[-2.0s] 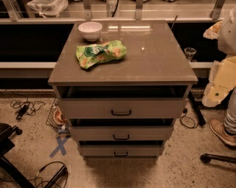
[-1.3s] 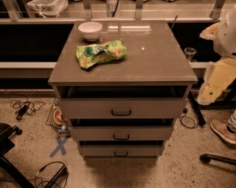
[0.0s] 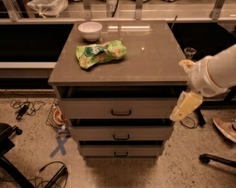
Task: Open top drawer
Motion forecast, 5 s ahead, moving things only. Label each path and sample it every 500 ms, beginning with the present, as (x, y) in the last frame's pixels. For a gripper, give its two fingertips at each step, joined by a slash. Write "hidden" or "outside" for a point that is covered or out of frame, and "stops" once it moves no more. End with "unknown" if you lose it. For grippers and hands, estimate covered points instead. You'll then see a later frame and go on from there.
grey drawer with black handle: (122, 103) (122, 103) (122, 103) (122, 103) (122, 103) (122, 103) (122, 103) (122, 103) (122, 105) (122, 108) (122, 109)
robot gripper with yellow fingers: (174, 118)/(180, 63) (172, 124)/(181, 68) (165, 130)/(174, 76) (157, 137)/(164, 84) (152, 136)/(157, 89) (148, 132)/(152, 91) (144, 128)/(146, 93) (141, 115)/(142, 97) (141, 116)/(141, 101) (141, 121)/(141, 104) (143, 120)/(143, 107)

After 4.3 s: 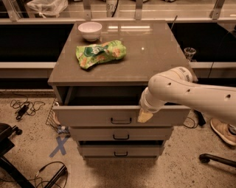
grey drawer with black handle: (122, 107) (122, 108) (122, 110) (122, 111) stops
robot gripper with yellow fingers: (140, 121)/(141, 103) (142, 120)/(142, 106) (144, 119)/(144, 108) (144, 119)/(145, 111) (144, 120)/(145, 113) (144, 122)/(144, 115) (148, 121)/(148, 113) (154, 120)/(154, 109) (154, 122)/(155, 106) (146, 125)/(146, 101) (138, 124)/(138, 105)

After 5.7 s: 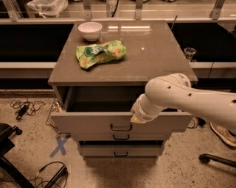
grey drawer with black handle: (122, 111) (122, 112) (122, 115) stops
robot gripper with yellow fingers: (132, 120)/(132, 111) (133, 122)/(133, 113) (133, 129)/(133, 119) (133, 129)/(133, 119) (133, 129)/(133, 119) (134, 129)/(133, 119) (134, 129)/(133, 119) (135, 138)/(134, 114) (138, 148)/(137, 102) (142, 125)/(142, 84) (152, 107)/(152, 82)

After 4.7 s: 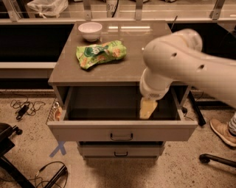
grey drawer with black handle: (122, 116) (122, 116) (122, 116) (122, 116) (122, 116) (122, 116) (122, 118) (122, 123) (122, 128) (123, 128) (123, 130)
robot gripper with yellow fingers: (143, 117)/(144, 78) (156, 102)/(156, 85) (163, 100)/(162, 90) (163, 104)/(163, 95) (159, 109)/(158, 101) (154, 114)/(154, 106) (151, 120)/(151, 113) (149, 129)/(148, 122) (147, 142)/(146, 135) (147, 141)/(146, 134) (148, 145)/(146, 129)

